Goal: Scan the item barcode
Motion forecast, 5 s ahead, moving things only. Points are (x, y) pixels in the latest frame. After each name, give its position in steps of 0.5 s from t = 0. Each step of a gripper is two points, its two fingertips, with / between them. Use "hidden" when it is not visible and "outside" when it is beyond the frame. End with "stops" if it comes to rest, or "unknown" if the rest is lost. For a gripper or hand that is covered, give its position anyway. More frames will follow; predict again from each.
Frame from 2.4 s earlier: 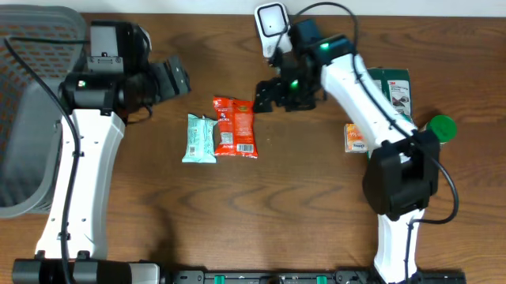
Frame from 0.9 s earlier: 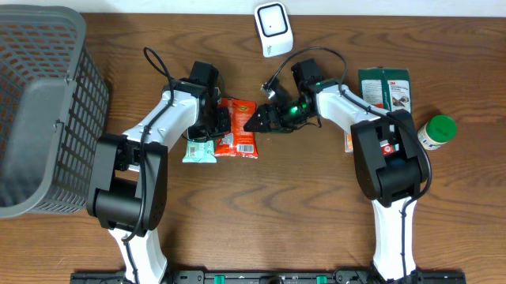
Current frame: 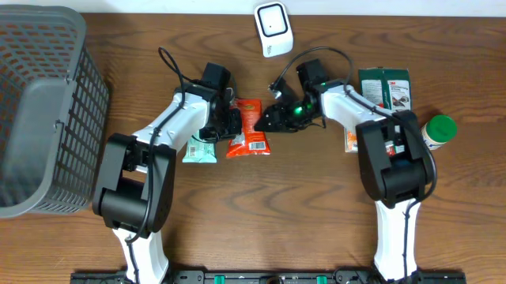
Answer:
red snack bag: (247, 128) (252, 128) (254, 129) (254, 129) (262, 131) (267, 132) (266, 132) (265, 132) (264, 131) (271, 124) (276, 108)
robot's left gripper: (233, 136)/(234, 136) (238, 122)/(244, 122) (232, 119)/(239, 119) (231, 123)/(237, 123) (244, 125)/(250, 125) (245, 123)/(253, 123) (244, 130)/(252, 131) (240, 134)/(248, 134) (238, 134)/(246, 134) (228, 113)/(254, 115) (228, 100)/(257, 102)
robot's right gripper: (257, 129)/(267, 130) (273, 119)/(292, 117) (262, 120)/(281, 116) (258, 121)/(278, 117) (283, 117)/(301, 120) (283, 118)/(301, 120) (281, 121)/(299, 123) (263, 129)/(277, 130) (264, 133)/(269, 133) (274, 121)/(274, 121) (286, 105)/(286, 105)

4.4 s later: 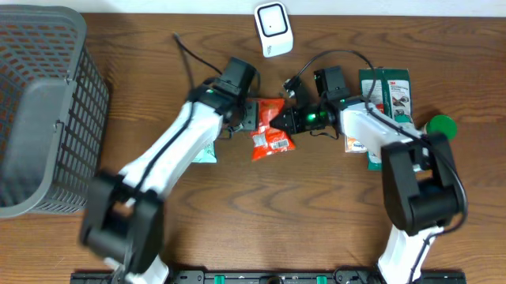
red snack bag: (270, 128) (277, 109) (275, 103) (274, 97) (273, 94) (273, 92) (274, 92) (271, 90) (266, 89) hidden hidden
robot's left gripper: (233, 120)/(253, 121) (222, 102)/(253, 103) (239, 94)/(264, 101) (249, 85)/(272, 95) (263, 79)/(279, 89) (264, 80)/(276, 87) (266, 81)/(270, 84) (261, 76)/(265, 78) (250, 86)/(255, 86) (242, 33)/(251, 38) (270, 6)/(275, 13)
robot's right gripper: (272, 125)/(272, 125) (285, 107)/(285, 107) (285, 105)/(285, 105) (286, 92)/(286, 92) (283, 91)/(283, 91) (281, 82)/(281, 82) (282, 82)/(281, 80) (294, 87)/(291, 84) (309, 125)/(320, 128) (347, 139)/(386, 142) (351, 139)/(391, 142)

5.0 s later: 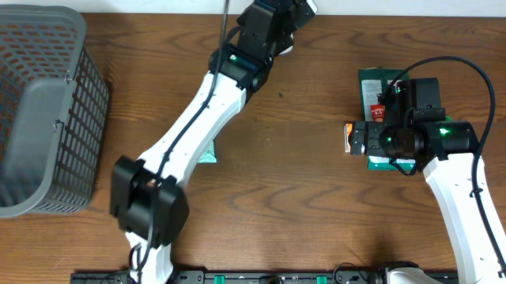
red snack bag: hidden hidden (266, 17) (274, 13) (278, 8) (274, 43) (296, 87) (360, 126) (367, 139) (360, 145) (361, 150)
robot's left gripper: (270, 6)/(275, 13) (271, 6)/(273, 13) (267, 8)/(269, 14) (274, 13)/(277, 20) outside/(280, 5) (257, 7)/(265, 12) (273, 80)/(281, 81) (351, 113)/(358, 116) (360, 118)/(383, 129) (264, 86)/(289, 89) (171, 118)/(196, 114)
robot's right gripper: (351, 139)/(391, 142) (351, 139)/(392, 142) (351, 138)/(392, 142) (351, 139)/(392, 142) (351, 139)/(392, 142) (351, 138)/(392, 142) (350, 123)/(391, 127) (392, 111)/(434, 125) (393, 109)/(434, 124) (381, 118)/(393, 121) (322, 133)/(326, 133)

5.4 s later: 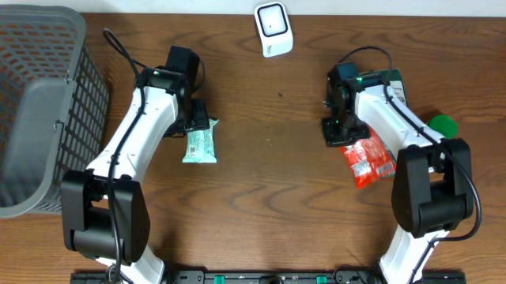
red snack bag: (366, 155) (362, 166) (361, 166) (365, 167) (370, 169) (375, 170) stops
pale teal wipes packet: (200, 139) (200, 139) (200, 139) (205, 140) (209, 141) (213, 143) (240, 142) (266, 141) stops
robot's left gripper: (177, 128)/(200, 125) (178, 129)/(201, 126) (176, 132)/(199, 129) (172, 132)/(195, 129) (182, 142)/(201, 139) (203, 147)/(221, 144) (252, 151)/(268, 152) (245, 144)/(262, 145) (235, 140)/(253, 141) (235, 135)/(253, 135) (235, 131)/(251, 132)
robot's right gripper: (340, 144)/(341, 144) (341, 131)/(348, 131) (316, 152)/(319, 151) (347, 171)/(351, 171) (315, 159)/(322, 159) (314, 157)/(321, 157) (310, 156)/(318, 157) (294, 133)/(309, 132) (275, 135)/(291, 131) (273, 131)/(287, 126) (275, 133)/(288, 130)

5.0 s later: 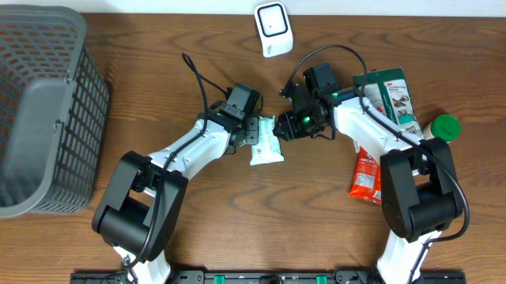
pale teal wipes packet: (266, 140) (266, 140) (266, 140) (266, 140) (266, 140) (266, 140) (266, 140) (266, 140) (267, 138) (274, 129) (286, 109)
robot's left gripper: (235, 131)/(251, 132) (232, 140)/(247, 140) (232, 136)/(248, 137) (247, 139)/(251, 139) (246, 141)/(250, 141) (250, 130)/(254, 130) (252, 140)/(256, 140) (251, 140)/(255, 139) (246, 138)/(255, 137) (200, 100)/(219, 97) (146, 106)/(174, 99)
robot's right gripper: (275, 133)/(288, 130) (270, 132)/(282, 129) (268, 130)/(283, 127) (271, 129)/(287, 126) (272, 138)/(288, 135) (270, 138)/(287, 135) (275, 136)/(291, 134) (265, 138)/(275, 138) (268, 138)/(268, 138) (282, 121)/(282, 121) (290, 119)/(290, 119)

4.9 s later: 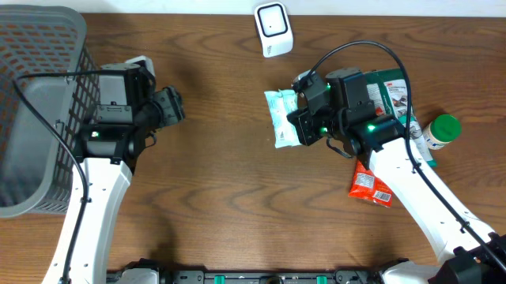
pale teal wipes packet: (284, 118) (296, 73) hidden hidden hidden (255, 14) (255, 13) (255, 11) hidden (379, 72) (381, 112)
robot's left gripper: (152, 103)/(178, 96) (140, 112)/(174, 103) stops
robot's right gripper: (290, 118)/(290, 118) (297, 91)/(297, 91) (301, 19)/(301, 19) (268, 4)/(268, 4) outside (264, 14)/(264, 14) (263, 20)/(263, 20) (265, 18)/(265, 18) (311, 22)/(311, 22) (389, 72)/(389, 72) (381, 111)/(389, 112)

